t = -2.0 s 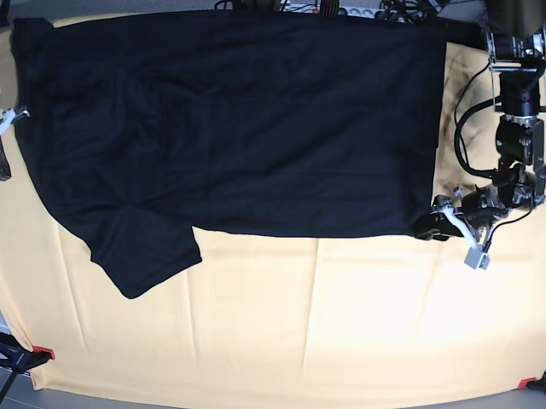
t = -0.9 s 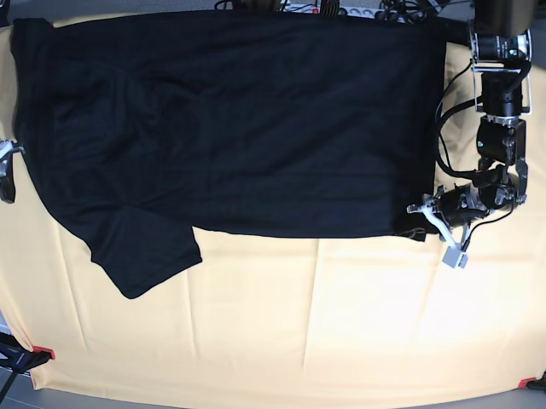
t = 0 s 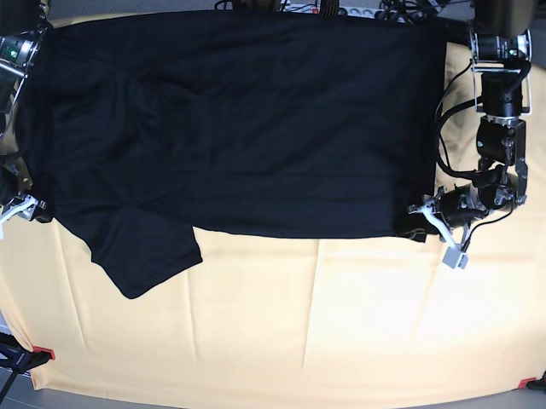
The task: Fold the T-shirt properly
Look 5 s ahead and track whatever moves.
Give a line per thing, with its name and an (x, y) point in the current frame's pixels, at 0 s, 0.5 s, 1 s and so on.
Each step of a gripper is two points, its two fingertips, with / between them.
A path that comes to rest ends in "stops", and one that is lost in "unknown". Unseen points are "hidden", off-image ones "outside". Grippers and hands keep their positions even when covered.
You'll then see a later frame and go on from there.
black T-shirt: (230, 130) (230, 130) (232, 147) (234, 162) (235, 175) (235, 189) (233, 176) (228, 165) (227, 161) (227, 157) (226, 156)
robot's left gripper: (395, 234)/(394, 233) (394, 233)/(394, 233) (398, 258)/(397, 258) (410, 275)/(409, 275) (415, 289)/(414, 289) (413, 298)/(412, 298) (423, 252)/(422, 251) (415, 224)/(414, 224) (421, 216)/(421, 216) (422, 216)/(421, 215) (432, 217)/(420, 212)
robot's right gripper: (55, 223)/(38, 217) (75, 220)/(67, 216) (63, 236)/(61, 236) (64, 259)/(62, 259) (71, 284)/(68, 284) (73, 286)/(70, 286) (62, 263)/(60, 263) (61, 238)/(59, 238) (51, 232)/(49, 232) (46, 219)/(44, 218) (50, 239)/(35, 237)

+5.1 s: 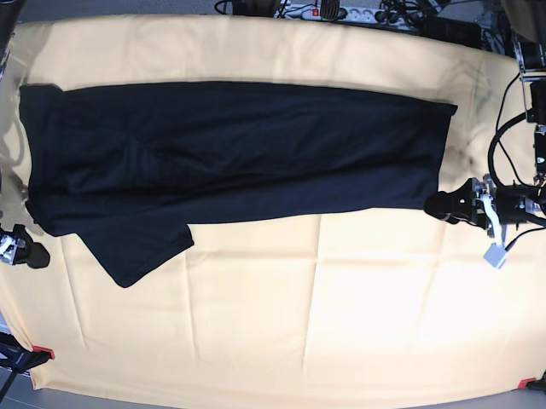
black T-shirt: (225, 156) (225, 156) (225, 156) (225, 156) (225, 156) (226, 155) (230, 153) (233, 150) (236, 147) (236, 145) (235, 143)
robot's left gripper: (431, 217)/(419, 212) (435, 212)/(422, 205) (457, 211)/(442, 204) (458, 211)/(443, 204) (458, 217)/(443, 211) (458, 218)/(443, 211) (458, 218)/(443, 212) (458, 219)/(443, 212) (458, 219)/(443, 213) (483, 222)/(468, 216) (507, 223)/(491, 217)
robot's right gripper: (49, 259)/(35, 256) (100, 272)/(81, 272) (106, 255)/(86, 253) (127, 251)/(108, 252) (119, 260)/(118, 260) (132, 254)/(131, 255) (141, 202)/(139, 203) (149, 146)/(148, 147) (142, 106)/(141, 108) (130, 80)/(129, 82) (95, 95)/(95, 97)

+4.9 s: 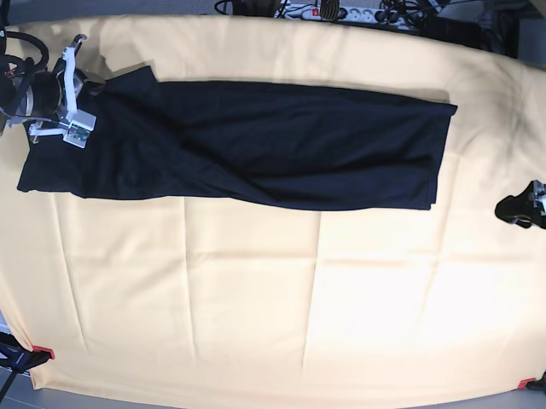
robot's left gripper: (506, 223)/(490, 217) (511, 223)/(496, 217) (517, 222)/(501, 216) (514, 226)/(500, 220) (461, 219)/(461, 219) (451, 219)/(450, 219) (451, 217)/(451, 217) (442, 171)/(442, 171) (413, 169)/(411, 168) (453, 173)/(439, 169) (436, 166)/(422, 164)
robot's right gripper: (107, 82)/(106, 84) (91, 102)/(80, 119) (99, 118)/(87, 137) (117, 132)/(105, 154) (144, 131)/(130, 151) (140, 148)/(124, 165) (149, 144)/(133, 163) (130, 160)/(112, 175) (141, 164)/(122, 176) stops

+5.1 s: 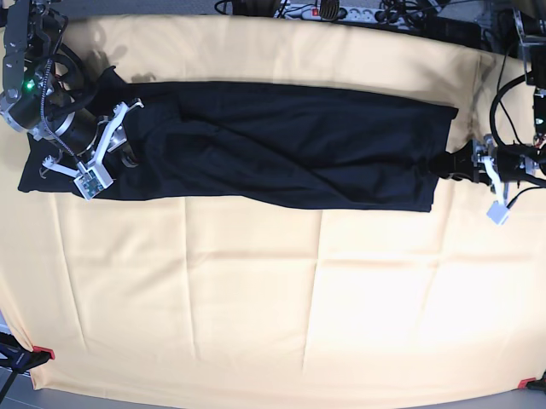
black T-shirt: (236, 143) (236, 143) (247, 145) (265, 147) (282, 149) (307, 151) (302, 151) (283, 150) (261, 147) (248, 146) (239, 146)
robot's left gripper: (434, 167)/(421, 165) (431, 167)/(418, 165) (409, 169)/(397, 167) (404, 163)/(403, 162) (454, 181)/(453, 181) (491, 184)/(489, 183) (478, 187)/(476, 187) (432, 203)/(430, 201) (367, 174)/(366, 172) (314, 164)/(313, 162) (292, 179)/(284, 163)
robot's right gripper: (142, 164)/(123, 177) (142, 164)/(123, 177) (142, 164)/(123, 177) (142, 164)/(123, 177) (142, 164)/(123, 177) (143, 166)/(124, 179) (154, 168)/(134, 181) (171, 167)/(151, 179) (173, 160)/(154, 173) stops

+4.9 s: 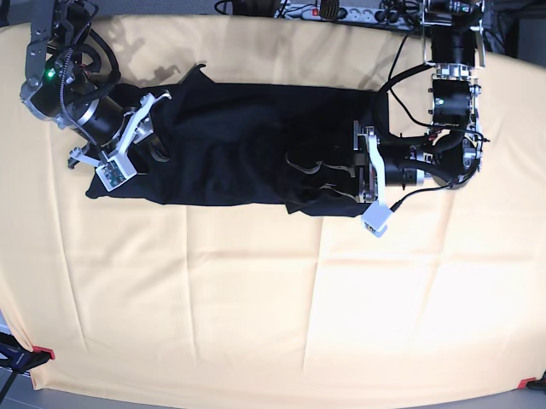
robot's left gripper: (293, 175)/(285, 160) (333, 235)/(322, 212) (419, 211)/(403, 195) (379, 189)/(379, 189) (333, 164)/(333, 163) (297, 131)/(297, 131) (313, 151)/(313, 150) (322, 157)/(322, 156) stops
robot's right gripper: (173, 159)/(154, 172) (173, 159)/(154, 172) (174, 159)/(155, 172) (174, 159)/(155, 172) (176, 158)/(157, 171) (176, 158)/(157, 171) (178, 160)/(159, 174) (76, 182)/(53, 181) (106, 144)/(90, 141) (125, 143)/(113, 143) (118, 146)/(106, 147)

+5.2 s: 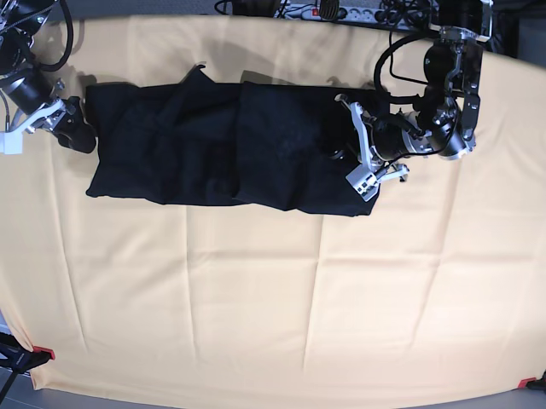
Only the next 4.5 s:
black T-shirt: (238, 146) (238, 146) (238, 146) (238, 146) (238, 146) (228, 147) (203, 148) (195, 147) (219, 148) (240, 150)
robot's left gripper: (318, 156)/(318, 156) (319, 156)/(318, 156) (316, 151)/(316, 151) (316, 151)/(316, 151) (317, 151)/(316, 151) (336, 179)/(336, 179) (371, 197)/(371, 196) (371, 196)/(370, 195) (371, 196)/(370, 195) (367, 178)/(367, 177)
robot's right gripper: (95, 150)/(84, 150) (126, 143)/(113, 143) (120, 147)/(103, 144) (129, 150)/(118, 145) (142, 147)/(140, 147) (125, 161)/(122, 161) (72, 171)/(69, 171) (131, 172)/(127, 175) (255, 160)/(251, 165) (299, 161)/(295, 165)

